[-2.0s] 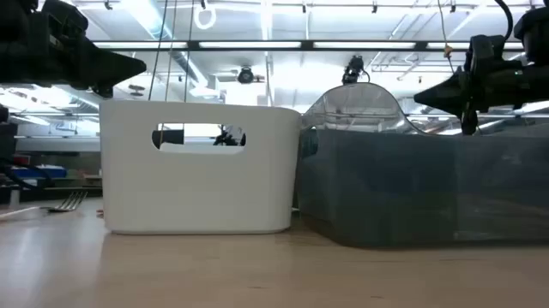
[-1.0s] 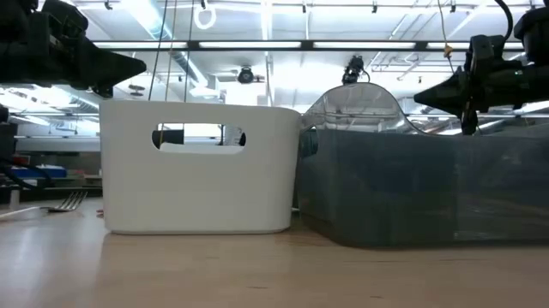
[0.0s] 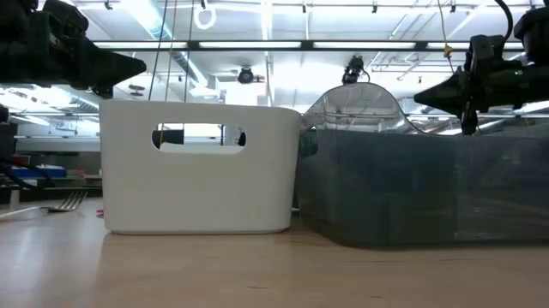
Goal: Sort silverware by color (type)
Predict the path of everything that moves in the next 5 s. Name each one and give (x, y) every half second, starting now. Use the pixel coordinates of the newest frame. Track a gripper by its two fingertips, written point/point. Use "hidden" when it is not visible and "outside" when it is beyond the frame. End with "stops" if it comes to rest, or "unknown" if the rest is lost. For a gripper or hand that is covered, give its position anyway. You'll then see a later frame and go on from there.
robot's left gripper: (145, 67)/(143, 65) (145, 66)/(143, 62) (139, 24)/(136, 19) (148, 45)/(147, 41) (159, 54)/(160, 50) (161, 61)/(162, 57) (165, 61)/(166, 58) (165, 65)/(169, 56) stops
robot's right gripper: (414, 99)/(414, 100) (414, 99)/(414, 100) (415, 71)/(415, 71) (406, 87)/(406, 87) (400, 94)/(400, 95) (437, 131)/(437, 132) (491, 161)/(492, 162) (488, 174)/(492, 174) (483, 194)/(488, 194) stops

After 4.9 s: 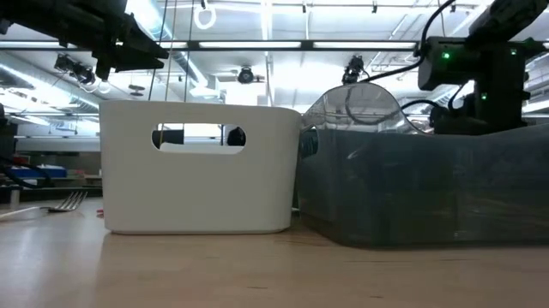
wooden fork: hidden hidden hidden hidden hidden hidden hidden hidden hidden (433, 86) (424, 103)
robot's right gripper: (484, 194)/(491, 194) (481, 194)/(492, 194) (483, 203)/(490, 204) (487, 204)/(490, 204) (481, 191)/(484, 191) (478, 196)/(481, 196) (423, 136)/(425, 137) (361, 85)/(362, 86) (346, 65)/(347, 67) (369, 81)/(369, 84) (367, 106)/(367, 108)

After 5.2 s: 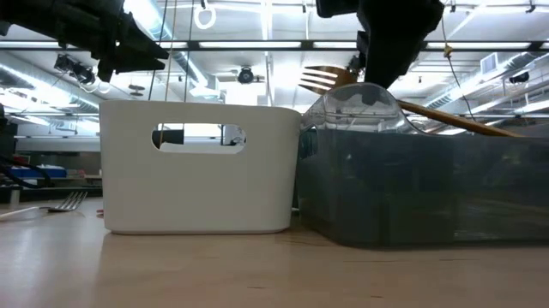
white plastic bin: (199, 168) (199, 168) (199, 168) (199, 168) (199, 168) (197, 168) (194, 168) (182, 168) stops
translucent gray bin: (427, 181) (427, 181) (427, 181) (427, 181) (427, 181) (426, 181) (423, 181) (418, 181) stops
dark green bin: (376, 182) (376, 182) (376, 182) (376, 182) (375, 182) (374, 182) (371, 182) (363, 182) stops
wooden fork: (420, 110) (431, 103) (434, 102) (437, 102) (439, 104) (439, 114) (438, 124) (430, 130) (432, 156) (433, 162) (433, 162)
robot's right gripper: (366, 101)/(366, 104) (359, 95)/(359, 99) (387, 58)/(387, 63) (401, 96)/(399, 99) (382, 114)/(381, 117) (381, 143)/(380, 145) (381, 135)/(381, 138) (357, 144)/(357, 147) (361, 143)/(362, 149) (405, 106)/(405, 109) (470, 135)/(473, 136)

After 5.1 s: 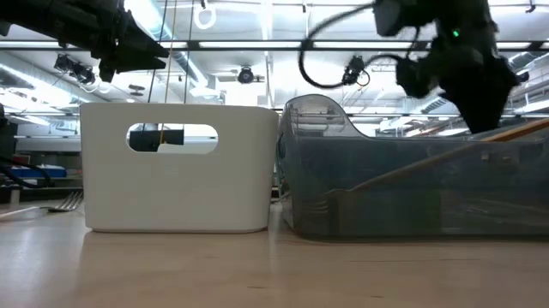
wooden fork: hidden hidden hidden hidden hidden hidden hidden (434, 117) (439, 102) (444, 83) (440, 111)
robot's right gripper: (483, 147)/(487, 147) (493, 186)/(497, 184) (496, 201)/(505, 199) (488, 197)/(494, 196) (484, 195)/(495, 195) (498, 212)/(508, 212) (480, 196)/(483, 196) (434, 129)/(436, 130) (421, 85)/(423, 88) (463, 81)/(463, 87) (433, 108)/(435, 113)

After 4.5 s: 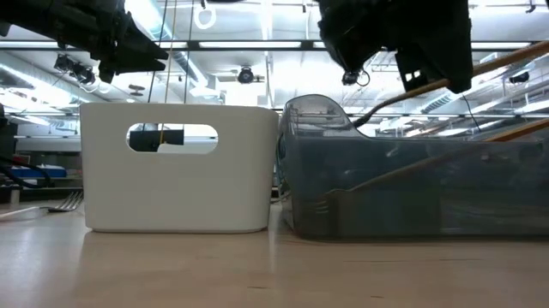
wooden fork: (444, 83) (440, 111) (436, 139) (434, 156) stops
robot's left gripper: (166, 67)/(169, 57) (166, 66)/(169, 56) (166, 67)/(169, 57) (166, 67)/(168, 56) (147, 95)/(147, 80) (118, 133)/(123, 123) (128, 154)/(138, 150) (124, 178)/(140, 177) (132, 195)/(149, 194) (130, 202)/(148, 202) (135, 199)/(151, 199)
robot's right gripper: (463, 81)/(463, 87) (433, 108)/(435, 113) (427, 128)/(429, 134) (430, 104)/(433, 114) (371, 87)/(372, 89) (366, 67)/(368, 67) (376, 78)/(378, 77) (378, 89)/(380, 89) stops

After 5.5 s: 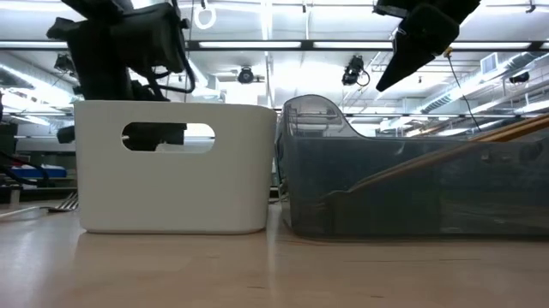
silver metal fork: (41, 207) (41, 207) (35, 207) (7, 206) (2, 204) stops
silver metal utensil: hidden hidden hidden hidden hidden hidden (319, 86) (339, 119) (354, 144) (355, 145) hidden
red plastic utensil: hidden hidden hidden (61, 212) (2, 221) stops
robot's left gripper: (131, 190)/(146, 190) (136, 194)/(148, 196) (136, 207)/(147, 207) (139, 208)/(141, 208) (137, 163)/(139, 163) (215, 77)/(216, 76) (311, 72)/(312, 71) (347, 120)/(349, 120) (356, 132)/(358, 132) (353, 150)/(355, 149) (352, 164)/(355, 163)
robot's right gripper: (378, 90)/(377, 90) (378, 89)/(377, 90) (377, 89)/(377, 90) (378, 89)/(377, 90) (378, 89)/(377, 90) (385, 105)/(384, 105) (415, 77)/(415, 79) (421, 77)/(421, 79) (422, 73)/(422, 75) stops

